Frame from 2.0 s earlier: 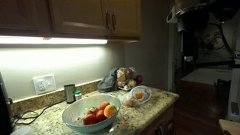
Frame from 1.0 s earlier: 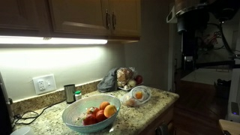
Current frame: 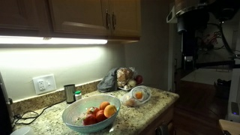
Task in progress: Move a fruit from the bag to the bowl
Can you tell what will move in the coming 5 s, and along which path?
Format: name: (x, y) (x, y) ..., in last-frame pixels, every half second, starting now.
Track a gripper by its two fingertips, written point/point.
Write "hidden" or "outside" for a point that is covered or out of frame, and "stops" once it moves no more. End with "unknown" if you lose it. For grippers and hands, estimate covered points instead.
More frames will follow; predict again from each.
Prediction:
black two-finger gripper: (188, 68)/(194, 65) (179, 66)/(187, 63) (165, 66)/(175, 63) (157, 72)/(168, 68) (155, 75)/(166, 71) (155, 78)/(166, 73) (152, 79)/(164, 75) (149, 81)/(162, 77) (145, 83)/(158, 79) (142, 86)/(155, 82) (138, 88)/(152, 84)

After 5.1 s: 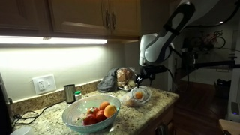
black two-finger gripper: (138, 88)/(151, 85) (136, 91)/(148, 88) (134, 93)/(146, 90) (132, 94)/(144, 92) (131, 95)/(143, 93) (129, 95)/(141, 93) (127, 94)/(139, 93) (126, 94)/(139, 93) (127, 95)/(139, 94) (127, 96)/(140, 95) (127, 98)/(140, 96)

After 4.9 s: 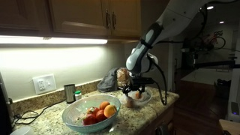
red-orange peach: (129, 102) (129, 102) (129, 102) (129, 102) (130, 102) (130, 101) (131, 101) (131, 100) (131, 98) (130, 96) (131, 93)
black two-finger gripper: (127, 97)/(140, 96) (126, 98)/(138, 97) (124, 98)/(136, 98) (124, 99)/(136, 99) (124, 99)/(136, 99) (125, 99)/(136, 99) (126, 99)/(136, 99) (125, 98)/(136, 98) (125, 96)/(136, 95) (125, 94)/(135, 93) (125, 92)/(136, 91)

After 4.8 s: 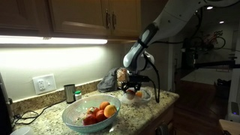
red-orange peach: (130, 95) (133, 91) (138, 92) (140, 93) (141, 94) (143, 95) (144, 99) stops
black two-finger gripper: (125, 93)/(135, 93) (127, 89)/(137, 89) (132, 90)/(143, 89) (135, 92)/(145, 90) (136, 92)/(147, 91) (137, 93)/(148, 92) (137, 94)/(149, 93) (137, 94)/(149, 93) (137, 94)/(150, 93) (136, 94)/(149, 92) (138, 93)/(151, 91)

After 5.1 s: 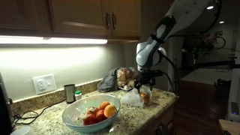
red-orange peach: (144, 99) (144, 99) (144, 99) (144, 99) (144, 99) (145, 99) (145, 98) (143, 94) (139, 90) (132, 88) (126, 88)
black two-finger gripper: (138, 93)/(151, 91) (140, 94)/(152, 91) (140, 94)/(153, 92) (139, 96)/(152, 94) (139, 97)/(152, 95) (140, 97)/(150, 95) (140, 96)/(150, 95) (138, 93)/(148, 91) (134, 88)/(143, 87) (127, 87)/(137, 86) (121, 87)/(131, 86)

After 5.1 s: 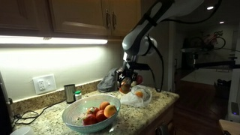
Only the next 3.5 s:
red-orange peach: (125, 88) (118, 90) (110, 92) (103, 92) (100, 95) (98, 97) (97, 99) (83, 110)
black two-finger gripper: (120, 87)/(130, 86) (112, 89)/(123, 88) (105, 90)/(116, 89) (98, 90)/(109, 89) (94, 93)/(105, 92) (92, 95)/(103, 94) stops

